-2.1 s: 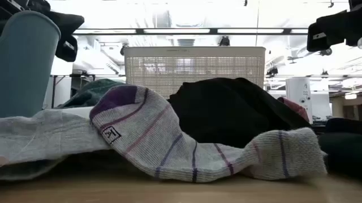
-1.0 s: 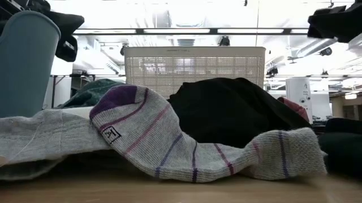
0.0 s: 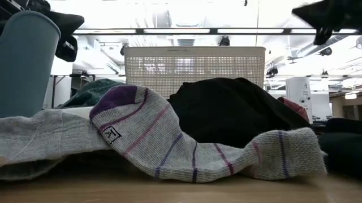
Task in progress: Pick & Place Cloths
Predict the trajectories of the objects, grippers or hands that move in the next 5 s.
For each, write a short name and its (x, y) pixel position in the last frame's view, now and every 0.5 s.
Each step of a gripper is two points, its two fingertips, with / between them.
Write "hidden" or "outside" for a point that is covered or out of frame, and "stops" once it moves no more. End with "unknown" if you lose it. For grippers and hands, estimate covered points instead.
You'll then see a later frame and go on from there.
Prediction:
pink cloth with white tag: (287, 115) (287, 115) (287, 115) (287, 115) (287, 115) (287, 115) (287, 115) (287, 115) (288, 114) (292, 105) (294, 86)
robot's right gripper: (291, 15)/(290, 15) (291, 29)/(291, 31) (292, 28)/(299, 35) (292, 48)/(303, 51) (298, 84)/(301, 80) (295, 89)/(295, 83) (291, 105)/(290, 97) (285, 104)/(286, 99) (284, 102)/(284, 102) (286, 77)/(286, 77) (286, 40)/(286, 40)

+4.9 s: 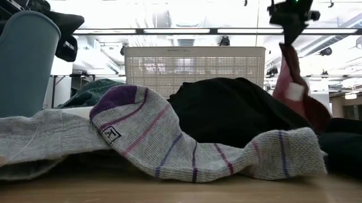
pink cloth with white tag: (298, 94) (278, 55) (298, 33) (331, 28) (340, 59) (349, 61) (353, 58) (354, 52) (355, 50) (355, 51) (359, 57)
robot's right gripper: (285, 46)/(285, 46) (279, 7)/(279, 7) outside outside outside outside outside outside outside outside outside

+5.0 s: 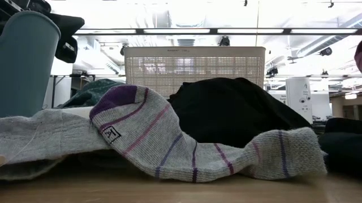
robot's right gripper: outside outside outside outside outside outside outside outside outside outside (230, 45)/(233, 51)

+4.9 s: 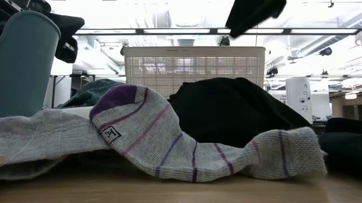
large black garment: (231, 116) (230, 119) (227, 114) (222, 105) (217, 95) (209, 77) (201, 58) (191, 36) (193, 42) (200, 73) (201, 89)
robot's right gripper: (234, 28)/(236, 37) (223, 93)/(229, 88) (224, 133)/(228, 121) (224, 125)/(224, 124) (215, 65)/(216, 64) outside outside outside outside (195, 32)/(196, 32) (199, 71)/(200, 70)

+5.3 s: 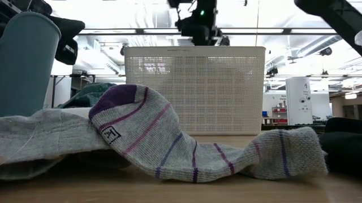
small dark folded cloth: (343, 148) (343, 148) (343, 148) (343, 148) (343, 148) (342, 147) (329, 128) (314, 99) hidden hidden hidden
robot's right gripper: (202, 61)/(205, 60) (207, 17)/(214, 24) outside outside outside outside outside outside outside outside outside

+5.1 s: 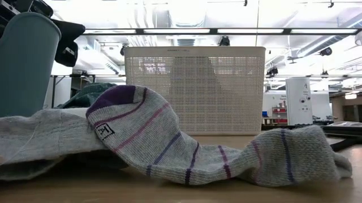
robot's right gripper: outside outside outside outside/(305, 6) (258, 9)/(258, 9) (276, 22)/(276, 22) (292, 34)/(292, 34) (297, 29)/(297, 29) (294, 35)/(294, 35) stops

